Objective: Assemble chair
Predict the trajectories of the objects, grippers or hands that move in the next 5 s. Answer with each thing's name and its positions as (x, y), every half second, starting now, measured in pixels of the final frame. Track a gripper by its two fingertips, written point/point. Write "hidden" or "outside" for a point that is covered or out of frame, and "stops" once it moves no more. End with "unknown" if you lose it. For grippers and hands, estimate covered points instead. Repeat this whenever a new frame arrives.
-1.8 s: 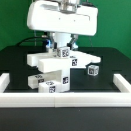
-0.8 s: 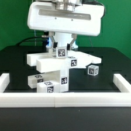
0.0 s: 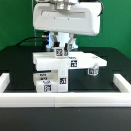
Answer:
gripper: (57, 48)/(66, 49) (52, 46)/(71, 48) (53, 43)/(74, 44) (51, 43)/(73, 43) (49, 43)/(71, 42) (48, 45)/(67, 42) (48, 45)/(63, 42) (50, 48)/(66, 45) (52, 50)/(68, 47) (53, 51)/(69, 49) (56, 51)/(64, 50)

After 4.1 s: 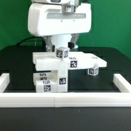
gripper: (52, 51)/(69, 48) (55, 51)/(66, 49) (56, 51)/(64, 50) (55, 50)/(65, 50) (55, 50)/(66, 51) (56, 50)/(65, 51) (58, 49)/(65, 52) (60, 49)/(65, 52) (57, 48)/(68, 53) (51, 49)/(71, 53) (51, 50)/(74, 52)

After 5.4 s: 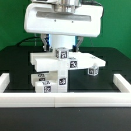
white chair assembly: (64, 70) (63, 70) (63, 70) (63, 70) (63, 70) (65, 70) (66, 70) (67, 70) stops
white cube nut with markers: (62, 54) (61, 54) (61, 54) (61, 54) (62, 54) (63, 54) (64, 54) stops
gripper: (49, 50)/(72, 52) (54, 51)/(67, 51) (55, 50)/(65, 51) (56, 50)/(65, 52) (57, 50)/(65, 52) (58, 50)/(64, 52) (61, 50)/(64, 52) (62, 50)/(65, 53) (59, 50)/(73, 54) (57, 51)/(77, 54) (54, 51)/(77, 53)

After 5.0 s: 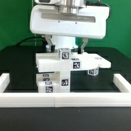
white chair assembly: (68, 70) (68, 70) (71, 70) (75, 70) (79, 70) stops
gripper: (54, 51)/(77, 53) (58, 52)/(72, 53) (60, 52)/(70, 53) (61, 52)/(69, 53) (61, 51)/(70, 54) (61, 48)/(77, 51) (64, 47)/(81, 50) (71, 45)/(88, 48) (80, 44)/(97, 46) (85, 46)/(101, 47) (89, 48)/(103, 50)

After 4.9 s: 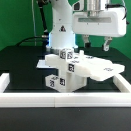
gripper: (89, 48)/(104, 50) (89, 50)/(103, 52) (86, 52)/(103, 54) (86, 52)/(104, 54) (81, 53)/(100, 54) (81, 54)/(99, 55) (81, 57)/(99, 58) (81, 58)/(99, 59) (84, 62)/(101, 63) (83, 64)/(100, 66) (83, 64)/(99, 67)

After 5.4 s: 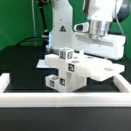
white cube nut with markers: hidden hidden hidden hidden hidden (96, 57) (97, 52) (95, 46) (91, 43) (88, 41) (83, 39)
gripper: (86, 64)/(101, 68) (85, 67)/(100, 72) (87, 69)/(99, 72) (89, 69)/(96, 71) (89, 69)/(96, 71) (94, 56)/(101, 57) (95, 54)/(102, 55) (92, 46)/(100, 47) (90, 45)/(98, 46) (83, 38)/(92, 38) (83, 38)/(91, 38)

